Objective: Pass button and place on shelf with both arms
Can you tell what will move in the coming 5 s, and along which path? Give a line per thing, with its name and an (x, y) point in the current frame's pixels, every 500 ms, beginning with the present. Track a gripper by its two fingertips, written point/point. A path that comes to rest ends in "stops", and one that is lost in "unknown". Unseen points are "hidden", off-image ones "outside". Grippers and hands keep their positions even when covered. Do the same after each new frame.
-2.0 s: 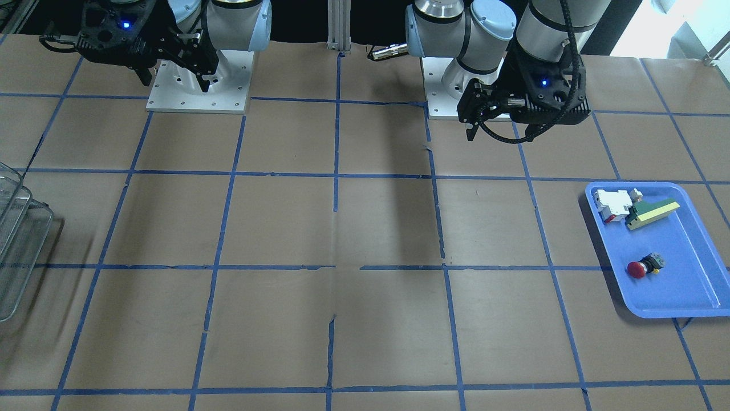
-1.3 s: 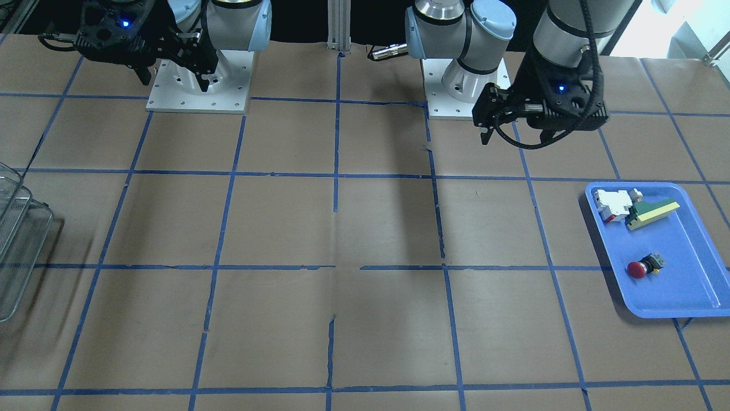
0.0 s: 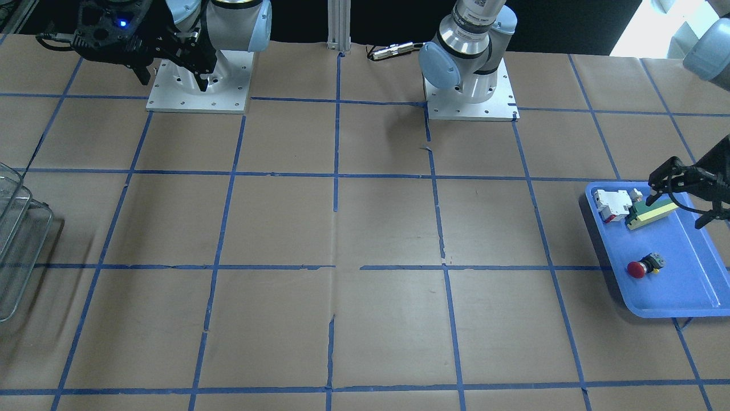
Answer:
red push button: (646, 266) (646, 266) (646, 266) (646, 266) (646, 266) (646, 266) (645, 265) (636, 254) (563, 225) (470, 191) (387, 163)
robot's left gripper: (695, 226)/(649, 205) (706, 264)/(663, 241) (691, 271)/(652, 246) (686, 271)/(649, 245) (675, 274)/(642, 248) (668, 272)/(639, 249) (660, 267)/(645, 255) (656, 256)/(640, 243) (581, 225)/(567, 208) (456, 186)/(448, 166) (404, 173)/(398, 154)
robot's right gripper: (202, 89)/(149, 82) (202, 89)/(149, 82) (195, 93)/(145, 80) (203, 96)/(164, 75) (223, 92)/(195, 67) (231, 95)/(206, 70) (231, 98)/(210, 74) (236, 100)/(219, 77) (224, 106)/(210, 82) (242, 119)/(236, 94) (251, 140)/(254, 106)

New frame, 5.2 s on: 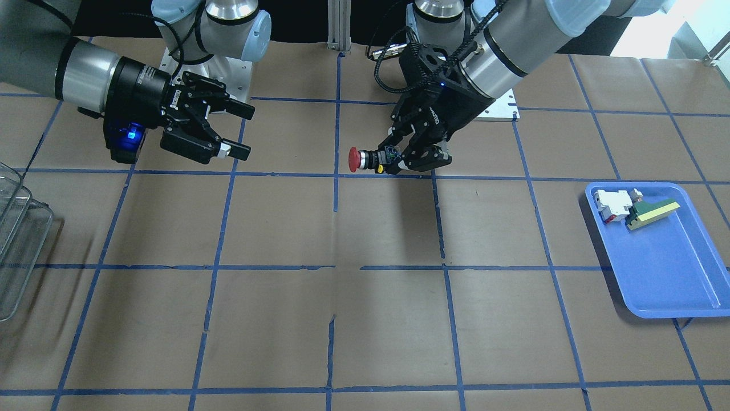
red push button: (372, 160) (345, 160) (339, 161) (335, 162) (333, 162) (333, 162) (333, 161) stops
robot's left gripper: (389, 171)/(383, 152) (363, 169)/(356, 150) (351, 171)/(344, 153) (351, 172)/(343, 154) (351, 172)/(343, 153) (351, 172)/(343, 153) (351, 171)/(343, 152) (351, 170)/(344, 152) (351, 170)/(344, 152) (353, 171)/(345, 151) (362, 178)/(345, 137)
robot's right gripper: (249, 152)/(253, 115) (252, 181)/(263, 139) (287, 175)/(292, 134) (302, 171)/(303, 131) (306, 178)/(305, 136) (309, 176)/(307, 134) (322, 171)/(318, 129) (325, 168)/(320, 128) (325, 164)/(321, 137) (325, 161)/(323, 140) (320, 162)/(318, 143)

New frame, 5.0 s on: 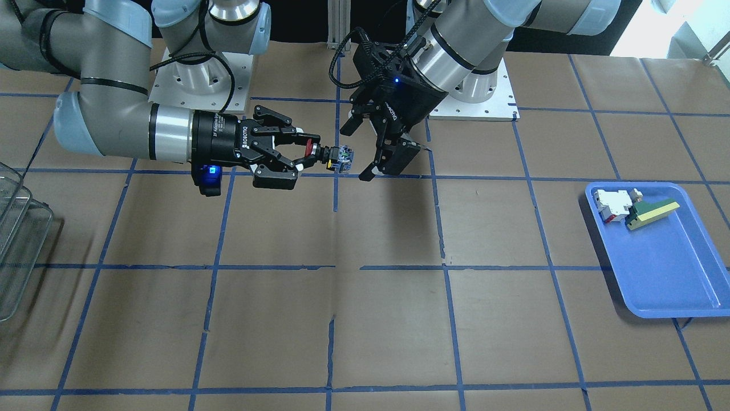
red push button: (331, 155) (258, 176) hidden hidden hidden hidden hidden hidden hidden hidden hidden
robot's left gripper: (363, 178)/(345, 137) (398, 189)/(373, 148) (466, 215)/(427, 181) (512, 232)/(463, 207) (537, 214)/(482, 201) (532, 170)/(480, 166) (538, 173)/(487, 175) (535, 179)/(483, 180) stops
robot's right gripper: (319, 162)/(317, 143) (254, 181)/(252, 163) (134, 180)/(121, 169) outside outside outside outside outside outside outside (100, 127)/(41, 114)

